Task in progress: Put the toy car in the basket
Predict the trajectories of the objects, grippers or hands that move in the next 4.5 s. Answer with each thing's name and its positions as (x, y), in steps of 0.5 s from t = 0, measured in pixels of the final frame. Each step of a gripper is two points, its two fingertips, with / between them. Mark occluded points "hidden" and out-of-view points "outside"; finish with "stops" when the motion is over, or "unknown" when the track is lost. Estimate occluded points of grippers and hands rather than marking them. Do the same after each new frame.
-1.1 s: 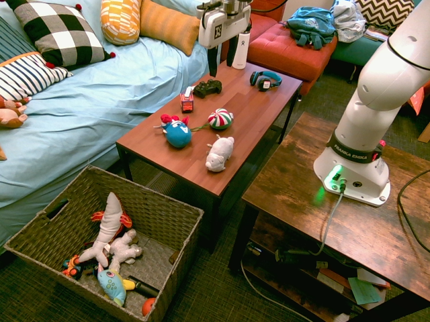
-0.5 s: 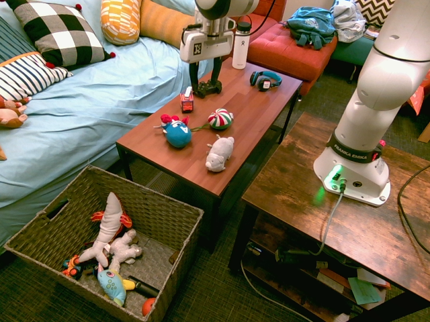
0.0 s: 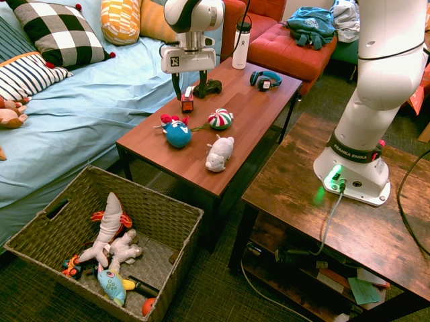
red toy truck: (187, 101) (187, 101) (187, 101) (187, 101) (183, 101) (175, 95) (153, 92) (124, 122) (119, 179) (149, 250)
robot gripper: (179, 100)/(202, 97) (184, 106)/(206, 102) (177, 111)/(198, 108) (174, 106)/(195, 104) (176, 107)/(189, 105) (170, 102)/(183, 99) (148, 102)/(162, 96) (122, 137)/(135, 125) (103, 155)/(118, 139) (103, 136)/(125, 118)

